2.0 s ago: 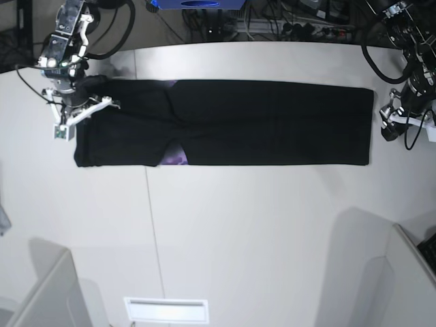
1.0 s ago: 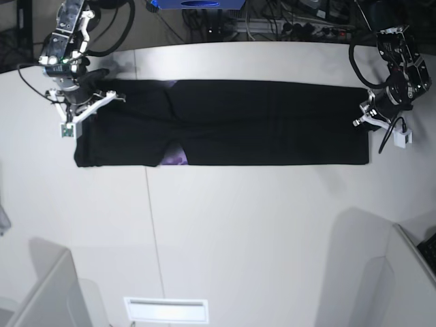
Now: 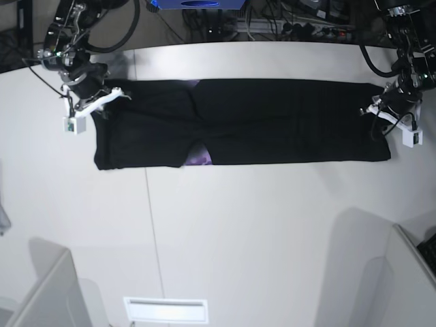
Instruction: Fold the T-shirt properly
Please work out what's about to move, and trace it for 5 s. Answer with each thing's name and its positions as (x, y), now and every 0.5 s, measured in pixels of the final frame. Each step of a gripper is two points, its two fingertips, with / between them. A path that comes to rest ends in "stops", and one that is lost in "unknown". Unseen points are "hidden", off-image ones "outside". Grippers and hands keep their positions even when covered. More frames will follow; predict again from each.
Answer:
black T-shirt with sun print: (241, 123) (227, 123) (212, 123) (203, 123) (197, 123) stops
robot's left gripper: (372, 132)/(370, 132) (320, 125)/(318, 125) (267, 126)/(265, 126) (241, 128)/(239, 128) (230, 134)/(228, 134) (224, 131)/(222, 131) (231, 129)/(213, 130) (197, 132)/(173, 130) (310, 144)/(310, 144) (344, 131)/(344, 131) (328, 123)/(328, 123)
robot's right gripper: (112, 123)/(112, 123) (111, 126)/(111, 126) (112, 125)/(111, 124) (112, 125)/(112, 125) (111, 126)/(111, 126) (111, 126)/(111, 126) (111, 127)/(111, 127) (111, 127)/(111, 127) (90, 147)/(66, 135) (92, 149)/(74, 135) (104, 140)/(85, 129)

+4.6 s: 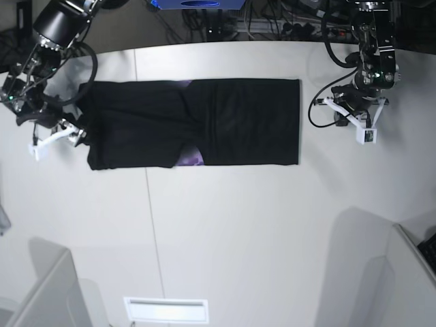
black T-shirt with sun print: (194, 123) (194, 123) (194, 123) (193, 124) (187, 128) (199, 128) (201, 128) (202, 128) (204, 128) stops
robot's left gripper: (337, 126)/(337, 126) (323, 123)/(323, 123) (303, 130)/(303, 130) (289, 138)/(289, 138) (277, 142)/(277, 142) (264, 141)/(263, 141) (252, 142)/(252, 142) (243, 142)/(242, 142) (245, 140)/(245, 140) (259, 131)/(259, 131) (307, 124)/(307, 124)
robot's right gripper: (92, 147)/(74, 133) (107, 137)/(88, 127) (117, 139)/(97, 131) (108, 134)/(106, 133) (105, 147)/(102, 147) (151, 154)/(148, 154) (169, 154)/(166, 154) (184, 153)/(182, 153) (210, 156)/(207, 156) (203, 152)/(200, 152) (208, 148)/(206, 148)

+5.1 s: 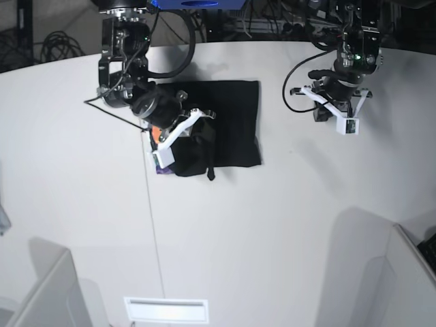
black T-shirt with sun print: (208, 127) (210, 127) (211, 127) (211, 127) (214, 125) (215, 125) (215, 125) (215, 125) (210, 123) (206, 110) (212, 110)
robot's left gripper: (313, 120)/(313, 120) (338, 111)/(338, 112) (339, 112)/(339, 112) (361, 112)/(361, 112) (355, 109)/(355, 109) (307, 135)/(307, 135) (276, 135)/(248, 137) (249, 133)/(227, 134) (234, 129)/(230, 128) (226, 126)/(222, 123) (230, 135)/(228, 129)
robot's right gripper: (209, 146)/(206, 146) (224, 144)/(221, 144) (227, 142)/(221, 142) (257, 140)/(242, 142) (295, 150)/(279, 158) (177, 149)/(177, 149) (140, 145)/(140, 145) (113, 142)/(113, 142) (83, 140)/(83, 140) (55, 125)/(55, 125) (60, 105)/(60, 105)

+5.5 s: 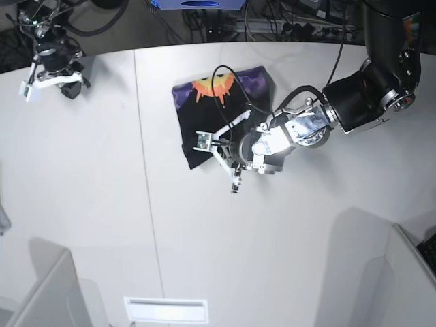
black T-shirt with sun print: (223, 116) (218, 120) (213, 124) (211, 130) (211, 125) stops
robot's left gripper: (226, 147)/(227, 141) (208, 146)/(209, 140) (208, 147)/(209, 141) (201, 174)/(207, 140) (188, 211)/(189, 171) (231, 194)/(231, 194) (248, 112)/(248, 112) (284, 49)/(284, 49) (284, 3)/(284, 3) outside outside
robot's right gripper: (69, 100)/(69, 100) (69, 100)/(69, 100) (69, 100)/(69, 100) (70, 100)/(70, 100) (70, 99)/(70, 99) (68, 108)/(68, 108) (50, 86)/(50, 86) (48, 41)/(48, 41) (99, 4)/(99, 4) outside outside

